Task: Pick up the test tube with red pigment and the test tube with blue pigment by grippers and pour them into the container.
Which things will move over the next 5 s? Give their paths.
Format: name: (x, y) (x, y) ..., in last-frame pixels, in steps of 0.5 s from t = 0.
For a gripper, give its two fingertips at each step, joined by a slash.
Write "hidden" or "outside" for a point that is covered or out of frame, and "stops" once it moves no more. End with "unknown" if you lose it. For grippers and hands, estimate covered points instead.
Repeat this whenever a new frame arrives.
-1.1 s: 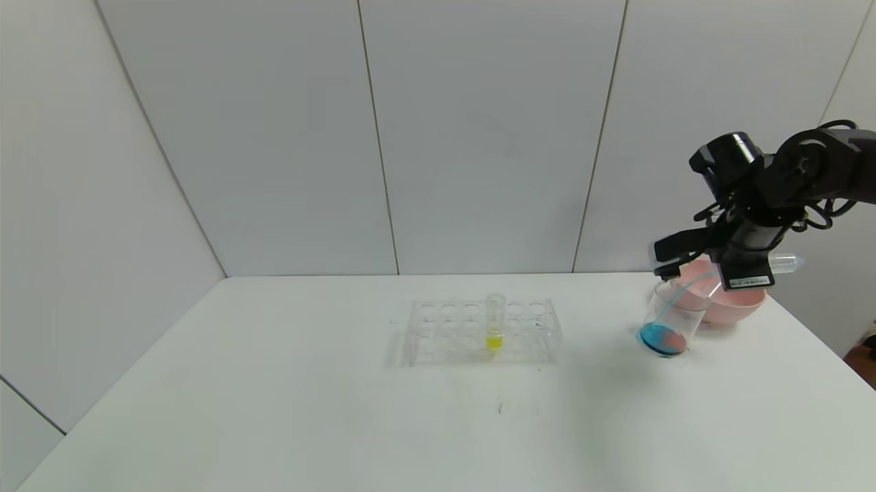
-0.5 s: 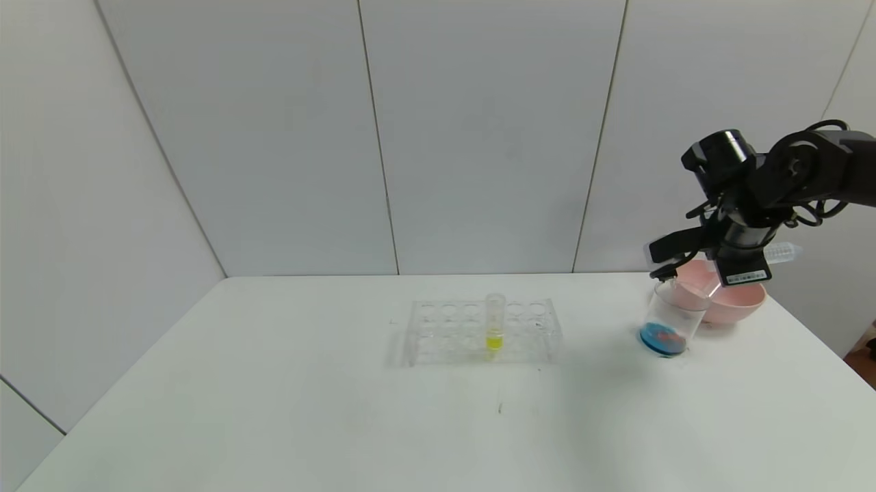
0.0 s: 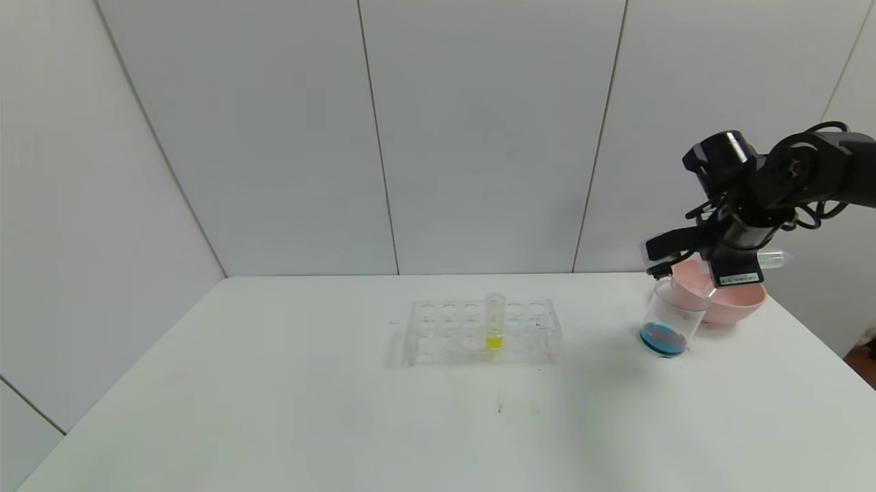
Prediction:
clear test tube: (751, 262) (721, 260) (691, 236) (692, 233) (718, 236) (734, 246) (732, 264) (730, 281) stops
robot's right gripper: (715, 274)/(711, 259) (686, 263)/(689, 249) (668, 225)/(678, 217) (680, 207)/(694, 205) (710, 209)/(726, 208) (744, 218)/(760, 218) (738, 229)/(754, 230) (720, 230)/(756, 233) (673, 221)/(720, 223) (664, 201)/(722, 198) (813, 151)/outside

